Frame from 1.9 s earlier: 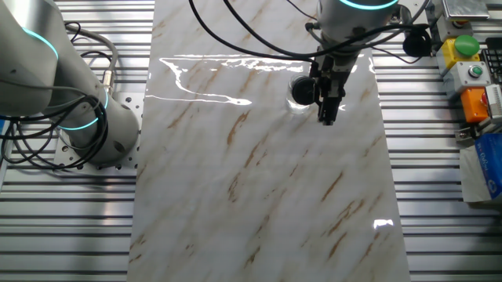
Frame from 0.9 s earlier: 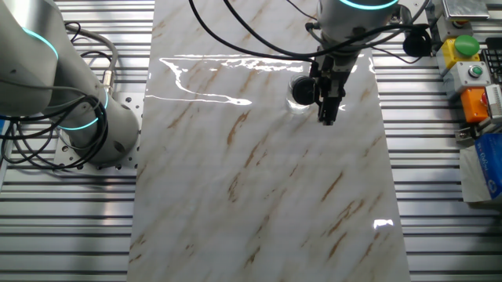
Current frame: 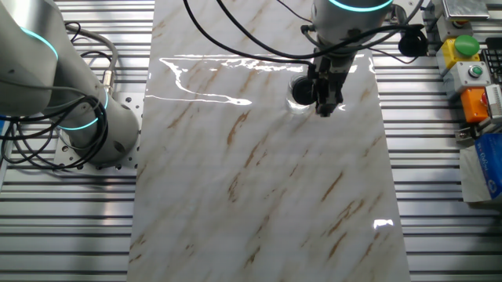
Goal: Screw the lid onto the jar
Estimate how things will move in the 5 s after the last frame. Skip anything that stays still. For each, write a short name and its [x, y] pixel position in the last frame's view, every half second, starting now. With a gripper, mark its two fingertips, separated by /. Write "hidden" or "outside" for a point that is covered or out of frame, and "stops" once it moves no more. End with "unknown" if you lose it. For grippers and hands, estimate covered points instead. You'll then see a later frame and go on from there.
gripper: [318, 88]/[321, 113] [319, 100]/[319, 103] [320, 101]/[320, 101] [320, 101]/[320, 101] [320, 101]/[320, 101] [319, 101]/[319, 101] [318, 101]/[318, 101] stops

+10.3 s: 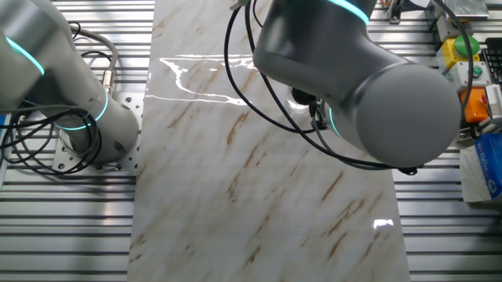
gripper: [319, 91]/[319, 100] [320, 91]/[320, 100] [319, 91]/[320, 100] [315, 88]/[318, 104] stops

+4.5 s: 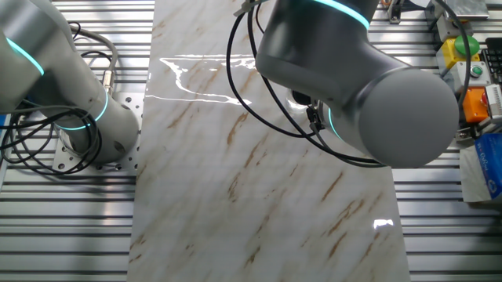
black round lid: [304, 91] [304, 91] [304, 91] [304, 91] [304, 91] hidden hidden [303, 90] [304, 89] [307, 85] [311, 81]
gripper: [312, 84]/[315, 105] [313, 85]/[315, 103] [312, 85]/[314, 102] [315, 84]/[316, 101] [313, 84]/[314, 101] [311, 87]/[311, 98] [311, 87]/[311, 98] [310, 85]/[311, 95] [312, 83]/[312, 93] [316, 77]/[316, 87] [319, 72]/[320, 82]

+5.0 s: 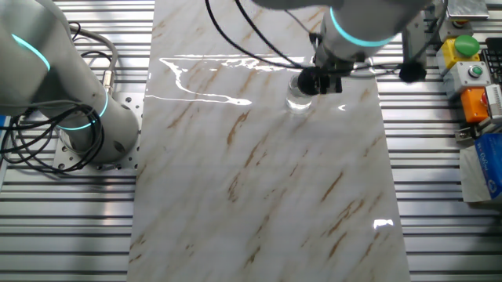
gripper: [320, 72]/[320, 82] [318, 72]/[319, 82] [317, 73]/[319, 82] [317, 72]/[318, 82] [317, 73]/[319, 82] [316, 72]/[318, 82] [308, 70]/[311, 79] stops

